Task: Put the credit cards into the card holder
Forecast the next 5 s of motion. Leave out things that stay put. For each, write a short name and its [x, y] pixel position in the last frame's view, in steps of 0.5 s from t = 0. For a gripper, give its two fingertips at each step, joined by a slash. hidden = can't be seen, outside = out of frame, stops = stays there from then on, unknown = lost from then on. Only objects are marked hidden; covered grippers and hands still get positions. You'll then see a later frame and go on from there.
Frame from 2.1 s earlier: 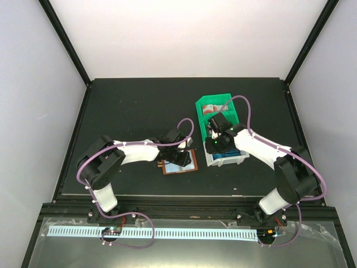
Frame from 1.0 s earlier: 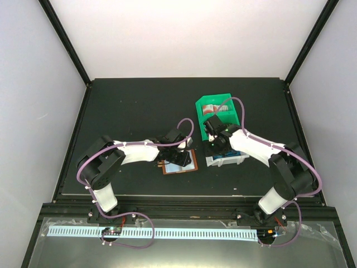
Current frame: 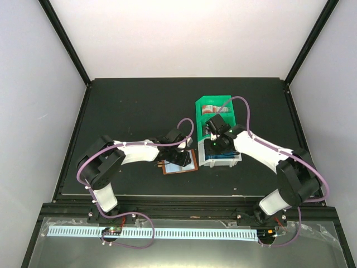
blue credit card: [209, 152] [206, 149] [194, 149] [183, 157] [182, 160] [182, 162] [181, 162] [177, 162] [174, 163] stops
left gripper: [191, 161]/[189, 163] [190, 157]/[189, 160] [182, 157]/[181, 160] [169, 163]/[168, 166] stops
right gripper: [207, 151]/[210, 152] [206, 147]/[207, 149] [195, 147]/[196, 150] [184, 155]/[185, 157] [182, 157]/[183, 159] [183, 159]/[183, 162] [182, 160]/[183, 162] [179, 160]/[180, 162] [176, 161]/[176, 163] stops

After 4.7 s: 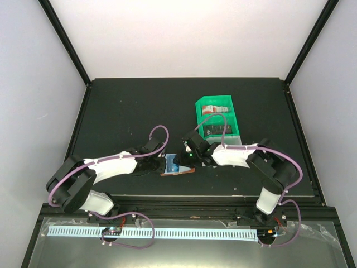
blue credit card: [173, 164] [171, 164] [170, 164] [170, 164] [170, 163] [170, 163] [171, 162] [175, 161] [181, 162] stops
left gripper: [166, 164]/[166, 167] [166, 164]/[166, 167] [167, 162]/[167, 164] [167, 162]/[167, 164] [168, 163]/[168, 165] [170, 163]/[169, 166] [173, 163]/[173, 165] [178, 163]/[178, 165] [183, 163]/[183, 165] [181, 157]/[181, 160] [174, 154]/[173, 156]
right gripper: [173, 160]/[173, 162] [173, 162]/[175, 165] [176, 162]/[177, 165] [175, 162]/[177, 167] [175, 163]/[177, 167] [175, 163]/[177, 167] [177, 161]/[178, 165] [182, 158]/[183, 162] [189, 156]/[190, 160] [197, 153]/[198, 157] [200, 150]/[204, 154]

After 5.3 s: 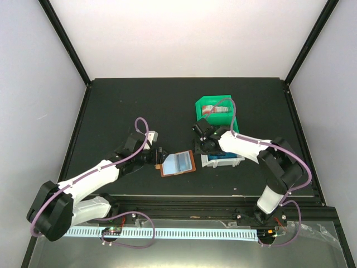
blue credit card: [213, 154] [213, 154] [211, 154] [210, 154] [209, 153] [209, 153] [209, 153] [208, 153] [204, 152] [203, 151] [194, 150]
right gripper: [199, 150]/[206, 153] [199, 152]/[206, 155] [200, 153]/[207, 155] [201, 152]/[208, 155] [203, 151]/[208, 153] [203, 151]/[208, 153] [201, 154]/[207, 156] [200, 153]/[206, 155] [200, 152]/[204, 153] [201, 150]/[204, 151] [193, 151]/[195, 153]

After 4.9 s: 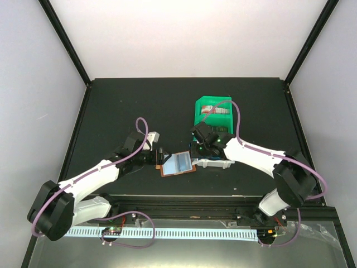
green and white bin set: [214, 132] [220, 131] stops
blue credit card: [194, 150] hidden [185, 152] [180, 159] [179, 161] [180, 161] [178, 161] [178, 161] [174, 162] stops
left gripper: [171, 155]/[171, 157] [174, 156]/[173, 158] [174, 160]/[173, 162] [168, 165]/[167, 167] stops
right gripper: [191, 150]/[193, 152] [198, 152]/[200, 155] [189, 152]/[190, 154] [182, 158]/[182, 161] [180, 160]/[181, 162] [181, 161]/[181, 163] [179, 161]/[179, 163] [178, 161]/[179, 163] [175, 161]/[176, 164] [174, 160]/[176, 163] [171, 161]/[173, 164]

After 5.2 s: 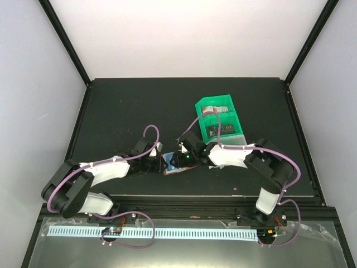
left gripper: [168, 165]/[167, 167] [169, 163]/[168, 165] [169, 156]/[169, 158] [166, 151]/[166, 153] [169, 144]/[168, 147] [177, 136]/[176, 139] [174, 133]/[173, 136] [170, 131]/[168, 134] stops
right gripper: [170, 161]/[171, 164] [175, 153]/[178, 158] [193, 135]/[196, 139] [208, 123]/[212, 126] [212, 124]/[216, 127] [211, 128]/[215, 130] stops

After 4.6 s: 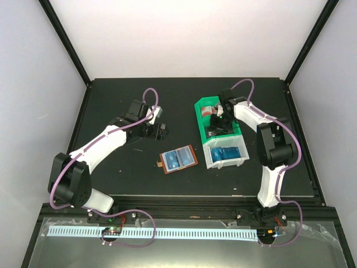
left gripper: [168, 131]/[167, 134] [170, 131]/[169, 135] [175, 132]/[174, 136] [185, 134]/[183, 137] [190, 134]/[189, 137] [190, 133]/[189, 136] [190, 132]/[188, 135] [188, 133]/[187, 136] [187, 134]/[186, 137] stops
right gripper: [209, 128]/[214, 130] [208, 128]/[213, 130] [207, 128]/[211, 130] [204, 128]/[208, 130] [202, 127]/[206, 129] [200, 129]/[205, 130] stops

